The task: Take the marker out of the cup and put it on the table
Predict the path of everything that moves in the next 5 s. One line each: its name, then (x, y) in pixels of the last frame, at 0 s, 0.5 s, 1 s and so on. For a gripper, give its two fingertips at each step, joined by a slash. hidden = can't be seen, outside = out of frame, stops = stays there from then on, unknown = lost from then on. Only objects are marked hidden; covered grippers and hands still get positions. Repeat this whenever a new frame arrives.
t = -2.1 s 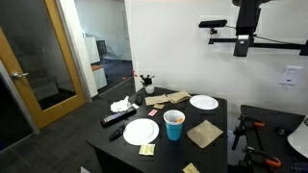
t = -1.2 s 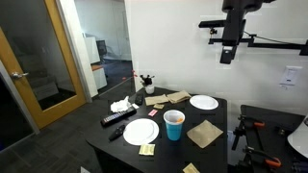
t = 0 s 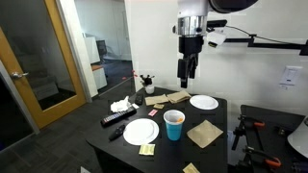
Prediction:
gripper: (190, 79)/(184, 87) (182, 88)/(174, 97) (179, 95)/(171, 104) (178, 97)/(170, 107) (179, 99)/(171, 109) (176, 104)/(170, 111) (175, 106)/(170, 112) (175, 110)/(171, 114) (175, 113)/(171, 117) (176, 116)/(172, 121) (178, 119)/(174, 124)

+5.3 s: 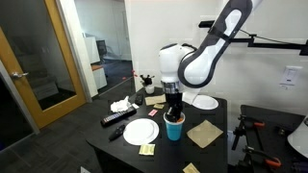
orange marker: (175, 127) (175, 127) (175, 124) (175, 115) (173, 105) (172, 94) (171, 85) (171, 82) (175, 87) (177, 90) (176, 91)
gripper: (178, 120)/(175, 126) (176, 123)/(175, 125) (176, 121)/(174, 124) (175, 112)/(174, 114) (174, 101)/(173, 103) (173, 91)/(172, 93) (172, 81)/(171, 83) (172, 78)/(171, 79) (176, 84)/(175, 85) (180, 88)/(179, 89) (179, 89)/(178, 89)

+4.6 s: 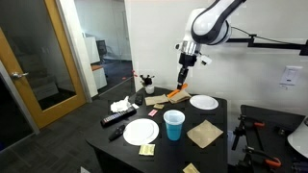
orange marker: (177, 91) (176, 91) (174, 93) (174, 96) (175, 101) (175, 105) (175, 110) (177, 114) (178, 119) (179, 124) (180, 128)
gripper: (180, 88)/(179, 89) (178, 89)/(178, 89) (177, 90)/(176, 90) (176, 94)/(176, 95) (177, 101)/(177, 101) (177, 105)/(177, 106) (177, 108)/(177, 108) (177, 107)/(177, 109) (175, 99)/(174, 103) (176, 91)/(177, 95) (181, 82)/(182, 86)

